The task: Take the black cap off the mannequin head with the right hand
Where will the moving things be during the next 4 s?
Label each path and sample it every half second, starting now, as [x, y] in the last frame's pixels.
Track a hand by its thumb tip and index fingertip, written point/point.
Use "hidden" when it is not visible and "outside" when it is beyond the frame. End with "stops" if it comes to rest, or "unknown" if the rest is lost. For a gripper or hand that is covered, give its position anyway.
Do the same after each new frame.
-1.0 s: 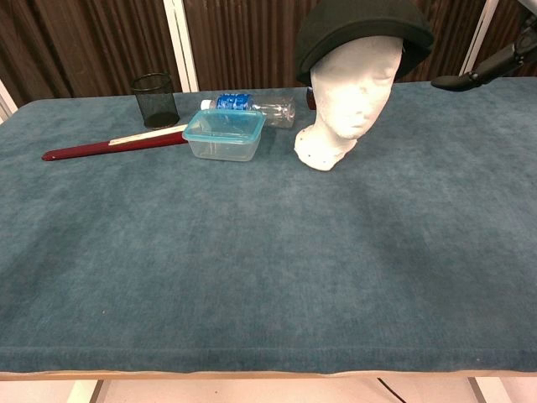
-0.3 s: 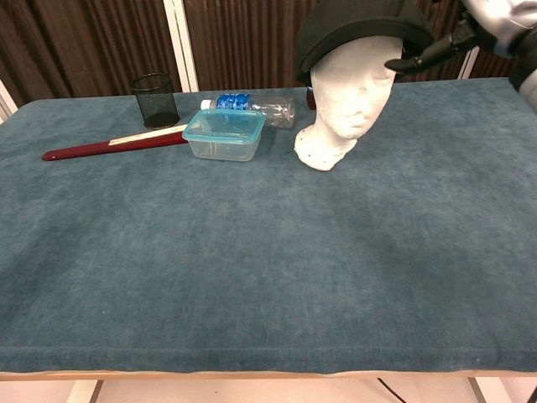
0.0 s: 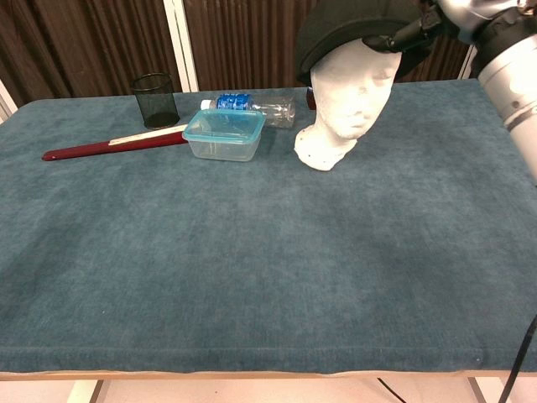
black baseball cap: [364, 34] [362, 31] [360, 19] [371, 3] hidden [492, 59] [477, 141] [485, 179] [500, 201]
right robot hand: [362, 40]/[378, 0] [357, 34]/[373, 7] [361, 20]/[373, 0] [382, 0]/[390, 0] outside outside [495, 171]/[509, 127] [497, 225]/[500, 158] outside

